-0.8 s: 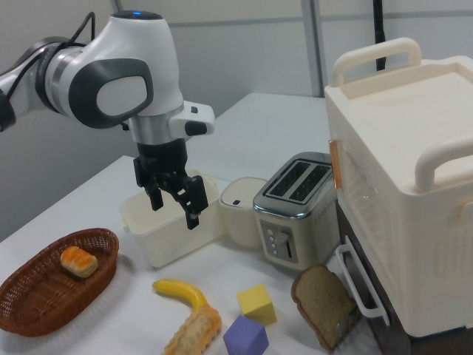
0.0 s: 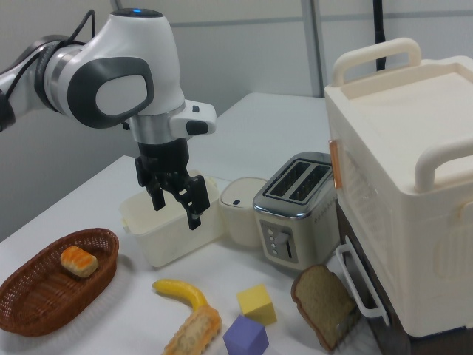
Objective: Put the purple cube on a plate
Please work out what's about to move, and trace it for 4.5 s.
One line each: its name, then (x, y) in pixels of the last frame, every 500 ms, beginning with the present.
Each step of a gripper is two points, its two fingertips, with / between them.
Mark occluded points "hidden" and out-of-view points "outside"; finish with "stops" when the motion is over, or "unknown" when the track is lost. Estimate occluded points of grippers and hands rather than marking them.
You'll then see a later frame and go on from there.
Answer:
gripper: (195, 226)/(162, 209) (198, 228)/(166, 212) (221, 250)/(189, 233) (264, 298)/(229, 284) (259, 354)/(223, 339) outside/(233, 348) outside outside outside (239, 308)/(205, 285)

